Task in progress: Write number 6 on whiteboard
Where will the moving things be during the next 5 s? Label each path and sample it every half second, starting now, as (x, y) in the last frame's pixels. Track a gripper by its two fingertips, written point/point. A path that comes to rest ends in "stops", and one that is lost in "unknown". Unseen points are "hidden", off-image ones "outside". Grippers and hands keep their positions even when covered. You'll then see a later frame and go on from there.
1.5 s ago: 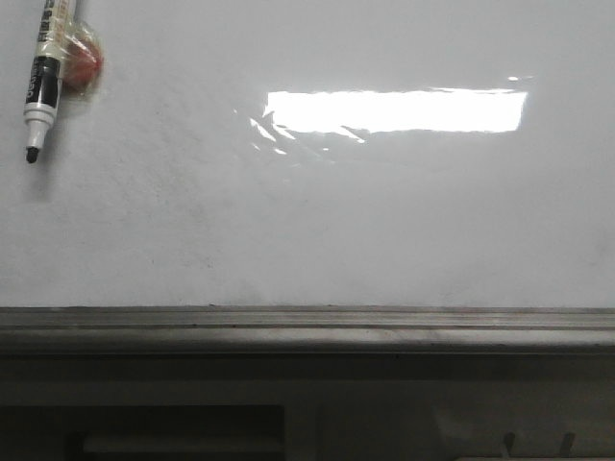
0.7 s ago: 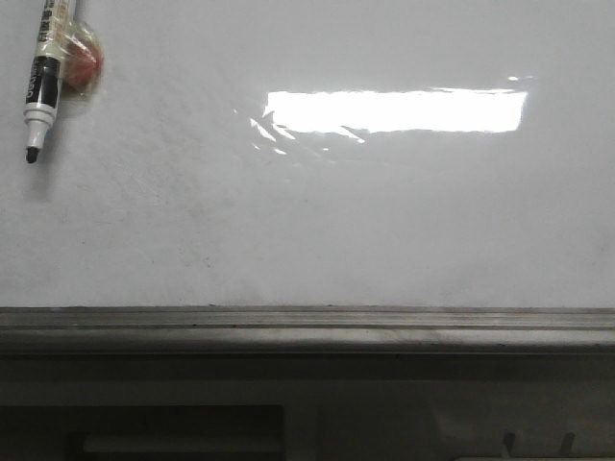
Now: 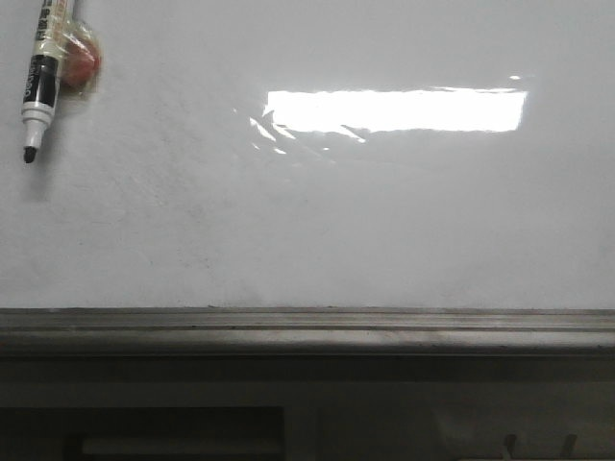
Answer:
whiteboard marker with taped red magnet: (54, 56) (54, 56) (54, 56) (56, 58) (66, 52) (222, 96) (254, 116) (261, 92) (269, 76) hidden hidden
left gripper: outside outside (11, 30)/(2, 40) (46, 58)/(34, 65) (81, 73)/(65, 79) (206, 162)/(188, 158) (237, 183)/(218, 177) (245, 154)/(226, 149) (202, 48)/(184, 43) outside outside
right gripper: outside outside outside outside outside (478, 31)/(490, 56) (338, 2)/(351, 34) (273, 29)/(307, 60) (295, 15)/(324, 40) outside outside

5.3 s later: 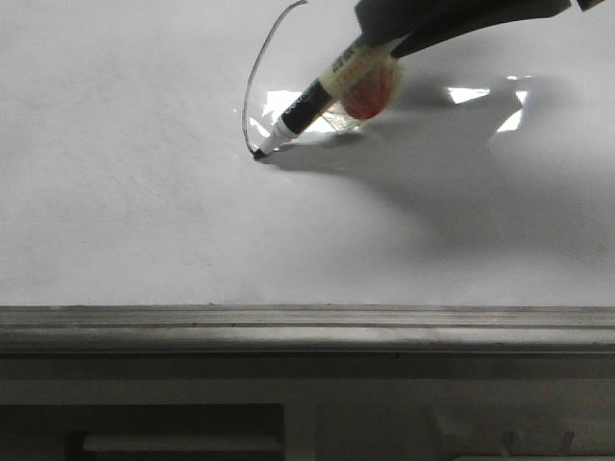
whiteboard marker with taped red magnet: (346, 79) (343, 26) (305, 23) (286, 24) (292, 32) (258, 36) (174, 35) (89, 33) (58, 36) (59, 41) (58, 41)
left gripper: outside outside outside outside (307, 91)/(286, 66) (273, 90)/(258, 55) (195, 81)/(179, 61) (118, 71)/(101, 68) (91, 64)/(73, 67) (96, 61)/(77, 63) outside

